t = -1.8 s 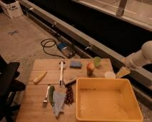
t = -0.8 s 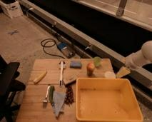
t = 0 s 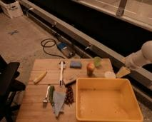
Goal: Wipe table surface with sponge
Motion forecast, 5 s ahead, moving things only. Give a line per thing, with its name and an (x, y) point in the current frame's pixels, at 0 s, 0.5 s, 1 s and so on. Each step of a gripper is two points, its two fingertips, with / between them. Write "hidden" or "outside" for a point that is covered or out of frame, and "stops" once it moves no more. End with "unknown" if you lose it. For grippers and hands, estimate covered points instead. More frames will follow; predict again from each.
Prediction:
robot's right gripper: (117, 76)/(122, 61) (116, 71)/(120, 56) (105, 62)/(108, 45) (102, 61)/(105, 44) (97, 61)/(99, 44) (83, 63)/(82, 47) (80, 65)/(79, 50) (78, 64)/(78, 50) (75, 64)/(75, 51) (74, 67)/(72, 55) (74, 68)/(73, 57)

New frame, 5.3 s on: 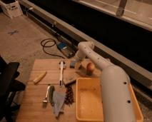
blue sponge: (76, 65) (76, 65) (76, 66) (77, 67) (76, 66) (73, 67) (73, 71) (74, 71) (74, 71) (74, 71) (72, 70)
robot's right gripper: (75, 69)/(74, 58) (77, 69)/(77, 61) (77, 65)/(77, 63) (79, 69)/(79, 67) (79, 66)/(79, 64) (75, 66)/(75, 65) (74, 71)/(74, 70) (77, 68)/(77, 66) (74, 66)/(74, 65) (75, 71)/(75, 69) (77, 67)/(77, 66)

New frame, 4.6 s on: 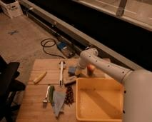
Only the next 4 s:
blue sponge: (74, 71) (72, 69) (70, 68) (73, 67) (75, 67) (70, 69) (71, 71) (73, 68) (70, 69)
robot's right gripper: (76, 71)/(76, 69) (76, 66)/(76, 65) (73, 68)/(73, 66) (75, 71)/(75, 69) (78, 67)/(78, 66) (71, 70)/(71, 68) (74, 71)/(74, 69) (74, 65)/(74, 64) (71, 68)/(71, 66)

